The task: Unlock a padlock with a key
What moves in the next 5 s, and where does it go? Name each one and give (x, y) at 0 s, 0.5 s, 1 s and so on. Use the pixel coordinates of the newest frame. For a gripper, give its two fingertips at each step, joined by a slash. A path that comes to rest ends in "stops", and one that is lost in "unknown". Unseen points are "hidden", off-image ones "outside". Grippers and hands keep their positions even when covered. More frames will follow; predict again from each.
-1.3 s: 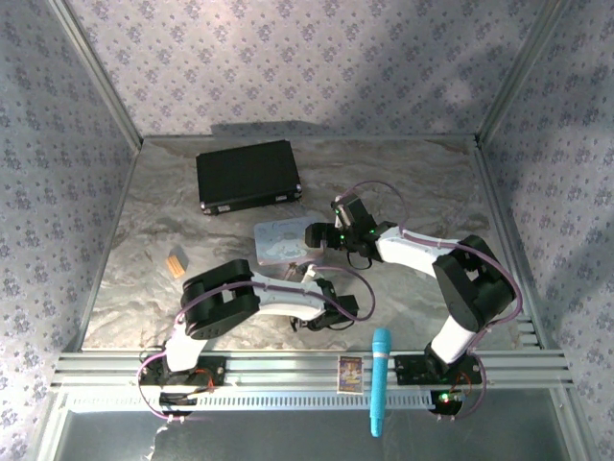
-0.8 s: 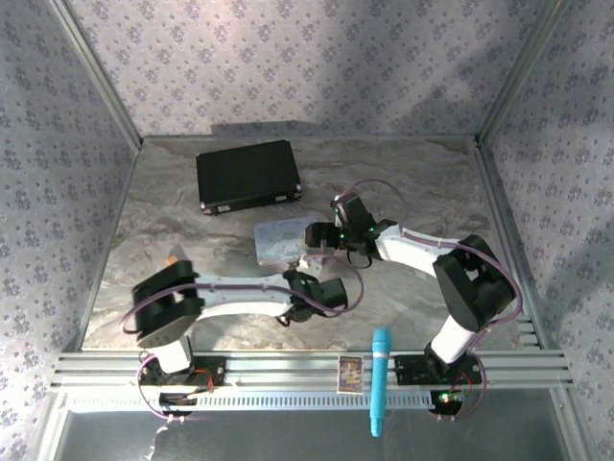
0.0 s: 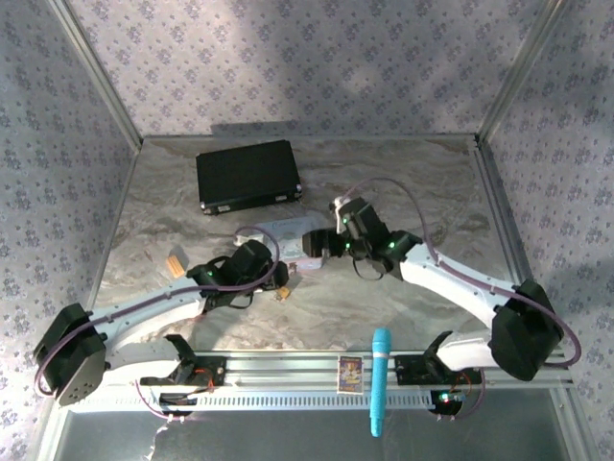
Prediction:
light blue and pink tin box: (289, 245) (289, 245) (289, 245) (289, 245) (289, 245) (289, 245) (289, 245) (292, 244) (296, 243) (299, 242) (301, 239)
brass padlock with key: (285, 287) (285, 287) hidden hidden (290, 288) (291, 289) (295, 288) (301, 287) (307, 287) (311, 285) (313, 281)
robot's left gripper: (267, 269)/(287, 266) (250, 266)/(270, 258) (243, 274)/(263, 265) (242, 275)/(262, 267) (242, 276)/(263, 267) (242, 277)/(263, 268) (242, 277)/(263, 268) (245, 246)/(273, 246) (280, 237)/(299, 252) (291, 237)/(307, 252) (297, 235)/(311, 248)
robot's right gripper: (313, 230)/(344, 236) (286, 283)/(314, 280) (281, 284)/(303, 281) (291, 288)/(309, 286) (294, 285)/(308, 285) (292, 285)/(308, 284) (299, 283)/(308, 284) (305, 283)/(308, 283) (310, 283)/(312, 284) (313, 280)/(315, 281) (315, 274)/(316, 276)

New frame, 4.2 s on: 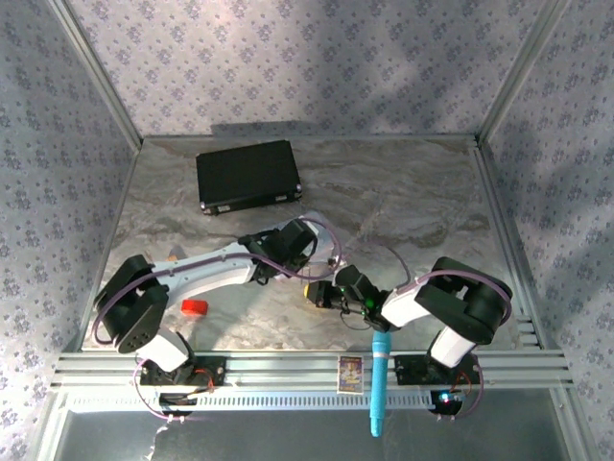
brass padlock with key: (310, 287) (312, 283) (314, 279) (317, 276) (331, 271) (344, 267) (366, 268) (389, 273) (398, 275) stops
robot's left gripper: (285, 238)/(302, 253) (294, 236)/(309, 250) (300, 234)/(313, 248) (303, 233)/(316, 246) (304, 234)/(316, 247) (298, 227)/(316, 244) (290, 232)/(316, 253) (269, 251)/(294, 271) (243, 251)/(271, 266) (238, 247)/(269, 259) (225, 246)/(259, 254)
robot's right gripper: (312, 282)/(314, 283) (314, 277)/(315, 278) (316, 272)/(317, 274) (320, 265)/(321, 267) (329, 250)/(330, 252) (339, 256)/(340, 258) (369, 267)/(371, 269) (393, 277)/(398, 280) (403, 275)/(410, 278) (405, 272)/(416, 276) (397, 250)/(429, 262)

